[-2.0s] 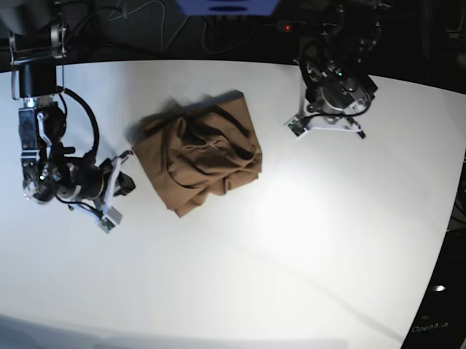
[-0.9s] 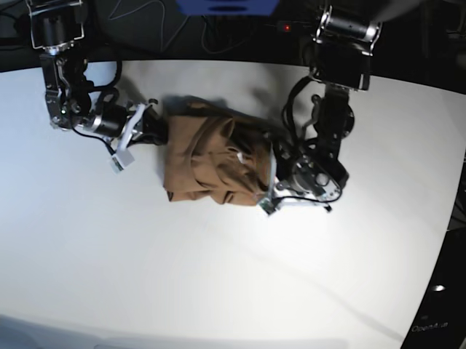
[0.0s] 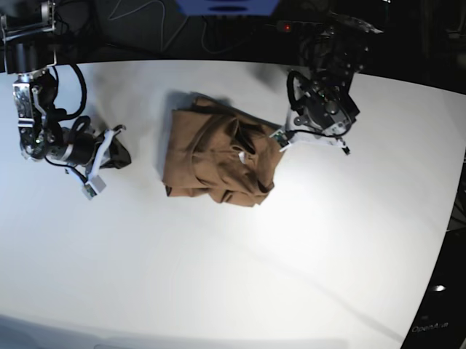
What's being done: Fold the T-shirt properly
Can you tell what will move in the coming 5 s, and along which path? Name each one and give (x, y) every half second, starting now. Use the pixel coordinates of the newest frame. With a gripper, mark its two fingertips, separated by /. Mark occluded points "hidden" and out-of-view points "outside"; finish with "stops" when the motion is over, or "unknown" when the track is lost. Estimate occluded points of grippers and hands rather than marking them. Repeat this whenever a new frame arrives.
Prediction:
brown T-shirt: (221, 153) (179, 160) (175, 162) (171, 164) (171, 163) (174, 161) stops
robot's left gripper: (311, 115)/(310, 113) (235, 149)/(233, 146) (232, 175)/(231, 173) (232, 170)/(230, 168) (232, 170)/(230, 168) (219, 181)/(218, 179) (193, 203)/(191, 201) (227, 194)/(225, 192) (317, 157)/(315, 155) (389, 94)/(386, 92) (385, 63)/(383, 62)
robot's right gripper: (129, 160)/(128, 161) (107, 148)/(107, 148) (95, 146)/(95, 147) (103, 198)/(103, 199) (126, 180)/(125, 181) (141, 158)/(140, 158) (148, 142)/(147, 142) (129, 152)/(128, 153) (95, 138)/(94, 139) (89, 85)/(88, 86) (108, 136)/(107, 137)

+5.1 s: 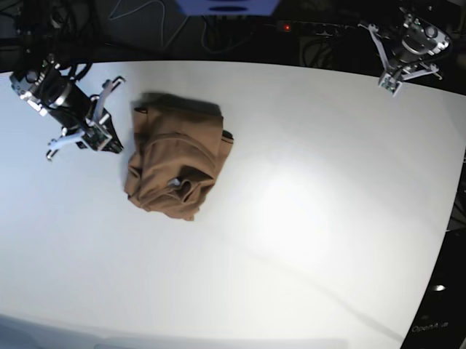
robot's left gripper: (385, 63)/(382, 61) (402, 57)/(400, 55) (411, 54)/(408, 53) (421, 38)/(419, 37) (437, 40)/(434, 39) (434, 38)/(431, 37) (434, 43)/(432, 42) (434, 47)/(432, 46) (436, 36)/(434, 36) (434, 37)/(431, 37) (434, 44)/(431, 43)
robot's right gripper: (119, 149)/(119, 149) (179, 173)/(179, 174) (186, 174)/(185, 175) (240, 181)/(240, 181) (234, 169)/(234, 170) (206, 215)/(206, 216) (198, 193)/(197, 194) (201, 188)/(201, 189) (204, 197)/(203, 198) (193, 186)/(193, 187) (212, 146)/(211, 147)

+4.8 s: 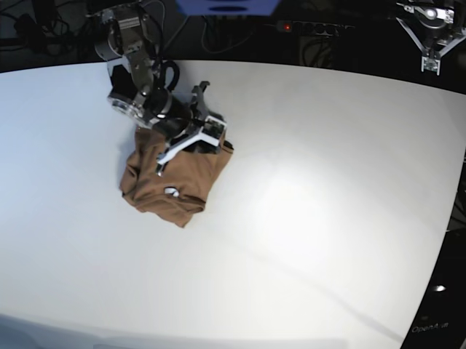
brown T-shirt: (176, 164) (175, 164) (164, 161) (158, 160) stops
robot's left gripper: (434, 38)/(431, 38) (433, 40)/(430, 39) (431, 40)/(428, 40) (431, 42)/(429, 41) (431, 42)/(429, 41) (421, 46)/(418, 45) (432, 68)/(429, 67) (406, 66)/(403, 66) (370, 51)/(367, 50) (346, 43)/(343, 42) (322, 20)/(320, 19)
robot's right gripper: (214, 154)/(213, 155) (207, 142)/(207, 143) (191, 134)/(190, 135) (183, 141)/(182, 142) (180, 150)/(180, 151) (60, 156)/(59, 156) (10, 92)/(9, 92) (15, 35)/(15, 35) (67, 8)/(67, 8) outside (117, 4)/(117, 4)

